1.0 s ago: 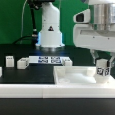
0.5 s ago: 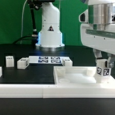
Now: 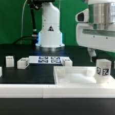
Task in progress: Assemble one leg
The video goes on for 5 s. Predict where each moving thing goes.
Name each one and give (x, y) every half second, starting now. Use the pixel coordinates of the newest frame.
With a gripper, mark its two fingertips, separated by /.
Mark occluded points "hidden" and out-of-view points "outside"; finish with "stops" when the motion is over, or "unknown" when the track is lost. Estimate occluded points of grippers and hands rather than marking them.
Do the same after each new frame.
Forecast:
gripper: (96, 63)/(113, 67) (92, 64)/outside (94, 65)/outside (94, 66)/(112, 66) (99, 66)/(108, 66) (99, 65)/(109, 66) (97, 65)/(106, 67) (99, 65)/(104, 67) (100, 64)/(104, 68) (95, 64)/(111, 68) (92, 65)/(114, 67)

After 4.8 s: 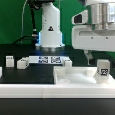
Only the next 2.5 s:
white tagged table leg: (103, 71) (103, 71) (103, 71) (102, 71) (95, 71) (93, 71)
white square tabletop: (82, 77) (82, 77) (82, 77) (81, 77) (76, 76) (74, 76)
gripper: (94, 65)/(113, 68) (92, 66)/outside (93, 66)/(114, 66) (97, 66)/(108, 66) (90, 65)/(100, 66) (85, 65)/(101, 67)

